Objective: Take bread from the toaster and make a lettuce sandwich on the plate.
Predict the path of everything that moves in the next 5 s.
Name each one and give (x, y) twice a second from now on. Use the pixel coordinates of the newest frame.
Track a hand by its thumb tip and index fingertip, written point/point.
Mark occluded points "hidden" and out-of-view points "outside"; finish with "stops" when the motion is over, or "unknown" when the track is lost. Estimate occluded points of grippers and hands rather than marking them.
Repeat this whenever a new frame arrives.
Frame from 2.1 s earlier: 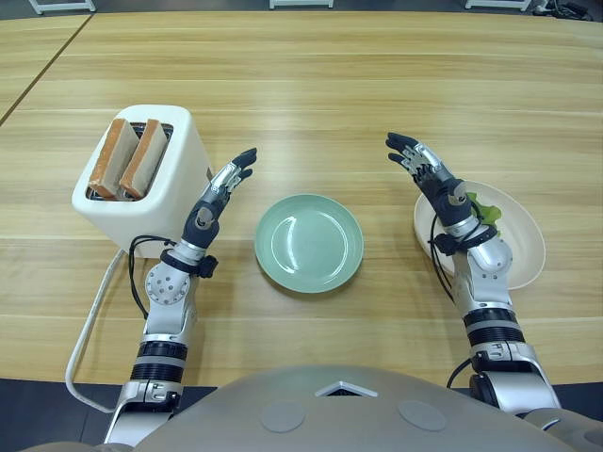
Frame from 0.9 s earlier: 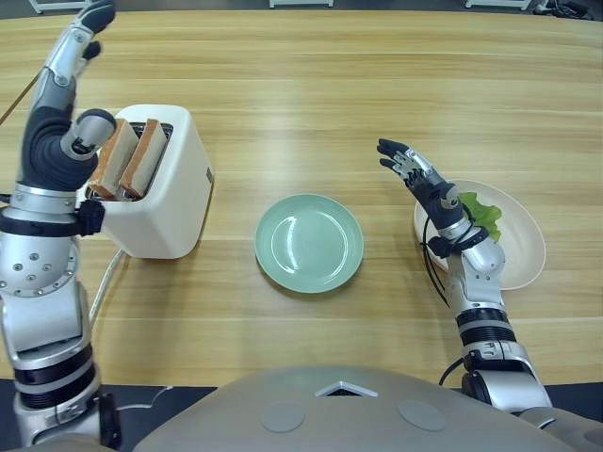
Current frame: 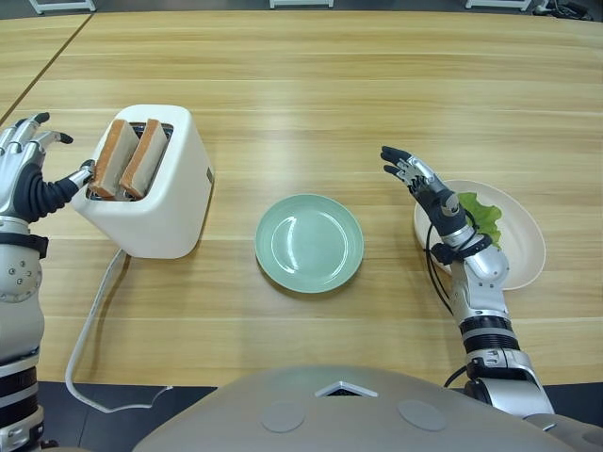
slice of bread: (118, 164) (118, 163) (116, 161) (105, 126) (87, 70) (239, 131) (290, 186) (302, 222) (307, 240) stops
left robot hand: (92, 164)/(73, 140) (108, 166)/(88, 140) (115, 173)/(98, 152) (97, 142)/(76, 121) (63, 86)/(36, 61) (212, 139)/(199, 117) (266, 186)/(258, 168) (278, 212)/(273, 195) (285, 222)/(280, 201) (272, 216)/(285, 174) (270, 242)/(281, 178)
right robot hand: (451, 198)/(382, 148) (453, 199)/(384, 148) (455, 200)/(386, 147) (454, 199)/(385, 146) (452, 198)/(384, 146) (448, 196)/(380, 144) (442, 193)/(373, 142) (436, 192)/(367, 142) (432, 193)/(363, 144) (424, 191)/(356, 143) (449, 219)/(433, 179)

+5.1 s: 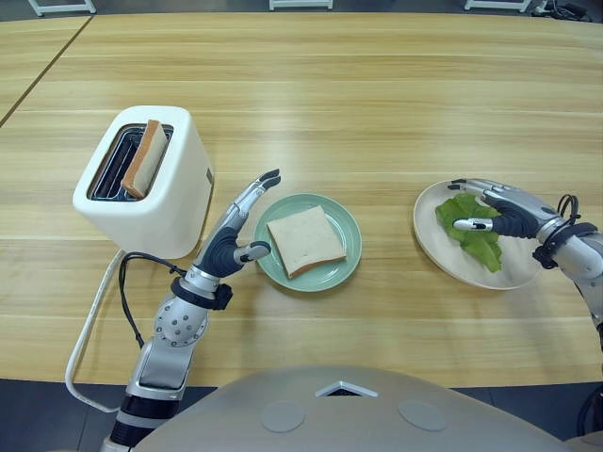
green lettuce leaf: (472, 229) (472, 229) (479, 234) (486, 238) (464, 235) (398, 221) (334, 215) (310, 224) (299, 227) (296, 229) (297, 234)
right robot hand: (454, 224)/(449, 186) (464, 226)/(472, 187) (468, 228)/(469, 198) (471, 230)/(466, 208) (449, 229)/(440, 211) (390, 222)/(379, 205) (329, 222)/(318, 207) (303, 231)/(292, 219) (291, 234)/(279, 223) (287, 237)/(275, 226) (286, 251)/(271, 229)

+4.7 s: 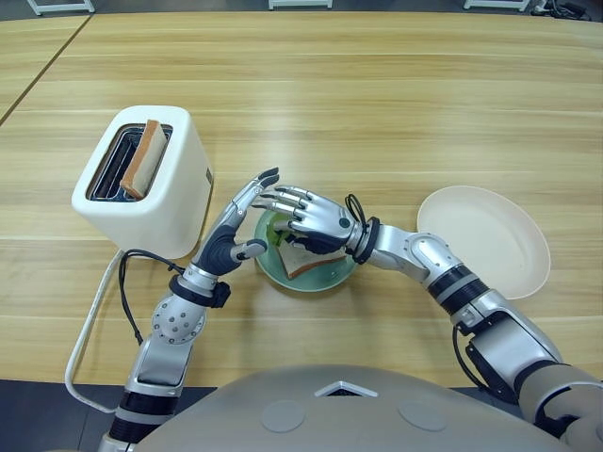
slice of bread: (147, 163) (147, 163) (147, 163) (147, 163) (147, 163) (146, 162) (142, 160) (150, 157) (184, 140) (217, 123) (272, 163)
left robot hand: (267, 246)/(279, 177) (266, 248)/(278, 179) (266, 248)/(278, 179) (231, 227)/(223, 164) (196, 206)/(168, 149) (165, 193)/(129, 150) (136, 182)/(118, 156) (139, 171)/(127, 150) (168, 138)/(161, 117) (197, 106)/(195, 85) (258, 139)/(260, 124)
right robot hand: (286, 238)/(274, 227) (285, 259)/(269, 231) (297, 270)/(263, 204) (323, 240)/(295, 175) (348, 210)/(327, 145) (364, 192)/(347, 127) (364, 194)/(348, 127) (361, 195)/(347, 128) (360, 194)/(345, 126) (358, 192)/(344, 124) (363, 180)/(349, 118)

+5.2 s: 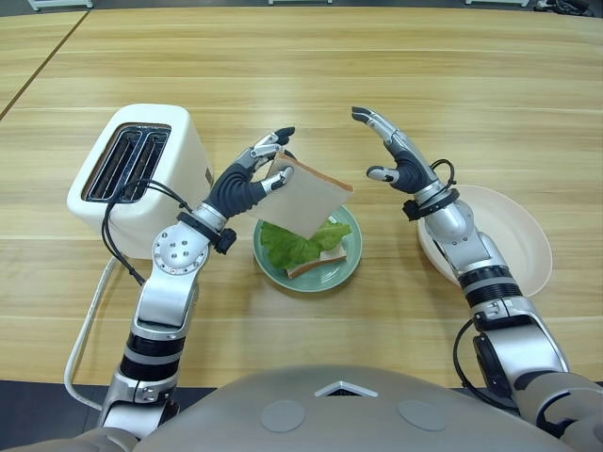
slice of bread: (300, 195) (301, 212) (298, 229) (295, 231) (293, 230) (291, 228) (294, 219) (299, 226) stops
left robot hand: (291, 169)/(294, 158) (296, 179)/(302, 166) (299, 196)/(302, 184) (300, 199)/(302, 187) (301, 198)/(303, 187) (301, 197)/(304, 187) (308, 189)/(309, 177) (330, 156)/(327, 163) (303, 194)/(296, 178) (277, 240)/(266, 199) (268, 268)/(254, 218)
right robot hand: (367, 172)/(352, 115) (375, 159)/(361, 105) (372, 161)/(357, 109) (369, 163)/(354, 111) (366, 165)/(350, 112) (363, 166)/(347, 114) (360, 167)/(344, 115) (353, 168)/(337, 117) (348, 182)/(333, 131) (345, 203)/(329, 152) (343, 228)/(325, 179)

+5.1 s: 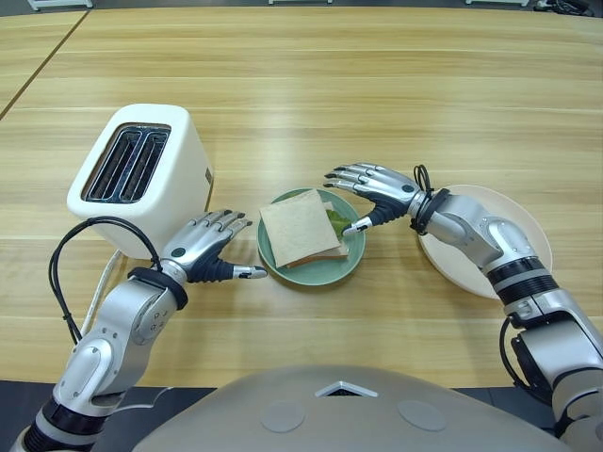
slice of bread: (300, 228) (302, 230) (314, 237) (316, 238) (316, 238) (316, 233) (315, 233) (314, 234) (314, 234) (313, 234) (310, 231)
left robot hand: (267, 273)/(252, 222) (284, 281)/(271, 232) (302, 265)/(290, 215) (321, 260)/(310, 195) (345, 297)/(339, 235) (347, 285)/(340, 228) (286, 285)/(284, 250) (209, 287)/(214, 279) (227, 304)/(233, 295) (249, 309)/(253, 302) (268, 301)/(272, 295)
right robot hand: (343, 233)/(324, 185) (348, 226)/(334, 181) (350, 246)/(335, 203) (358, 207)/(351, 166) (360, 189)/(357, 145) (360, 189)/(356, 145) (380, 205)/(373, 176) (405, 224)/(396, 216) (395, 273)/(386, 267) (379, 304)/(370, 299) (363, 303)/(354, 297)

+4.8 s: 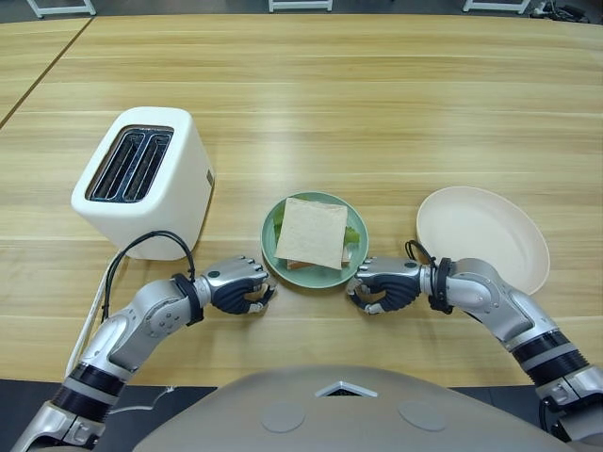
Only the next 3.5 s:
slice of bread: (316, 236) (312, 233) (311, 228) (308, 210) (303, 180) (301, 169) stops
slice of bread: (311, 233) (308, 229) (308, 225) (305, 206) (301, 175) (299, 162) stops
green lettuce leaf: (312, 230) (308, 226) (307, 222) (304, 204) (298, 174) (296, 162) stops
green plate: (315, 239) (311, 235) (311, 231) (308, 212) (302, 180) (300, 168) stops
left robot hand: (264, 302)/(268, 297) (273, 299)/(278, 292) (264, 291)/(268, 284) (272, 270)/(276, 264) (279, 240)/(282, 234) (266, 249)/(282, 231) (183, 247)/(240, 185) (186, 242)/(226, 176)
right robot hand: (364, 307)/(355, 300) (361, 298)/(352, 291) (361, 289)/(354, 284) (349, 274)/(342, 268) (338, 241)/(332, 235) (364, 215)/(341, 201) (447, 207)/(356, 163) (439, 205)/(362, 153)

